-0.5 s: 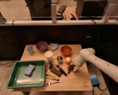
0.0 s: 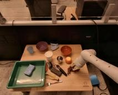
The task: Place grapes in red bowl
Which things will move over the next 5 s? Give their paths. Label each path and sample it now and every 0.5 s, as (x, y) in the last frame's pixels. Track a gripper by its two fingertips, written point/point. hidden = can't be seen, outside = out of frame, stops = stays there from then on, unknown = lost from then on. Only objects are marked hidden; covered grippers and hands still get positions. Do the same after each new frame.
bunch of dark red grapes: (73, 69) (74, 68) (75, 68) (75, 67) (76, 67) (77, 66) (78, 66) (79, 65) (79, 65) (80, 64) (80, 62)
robot's right gripper: (72, 68)/(72, 67) (73, 68)/(72, 68) (73, 66)/(73, 66) (74, 64)/(74, 63) (77, 62)/(76, 61) (77, 61)/(76, 59) (78, 61)/(77, 59) (78, 61)/(78, 60) (79, 61)/(78, 60) (79, 61)/(78, 60) (78, 59)/(78, 58)

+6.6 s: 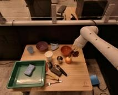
bunch of dark red grapes: (74, 54) (70, 53) (70, 52) (70, 51) (69, 49) (68, 49) (67, 48) (66, 48) (66, 50) stops
robot's right gripper: (73, 50)/(72, 49) (71, 49)/(70, 48) (70, 48)/(69, 47) (69, 47)/(68, 47) (68, 46)/(67, 45) (67, 46)/(66, 45) (67, 46)/(65, 44) (69, 47)/(62, 41) (70, 47)/(62, 39) stops

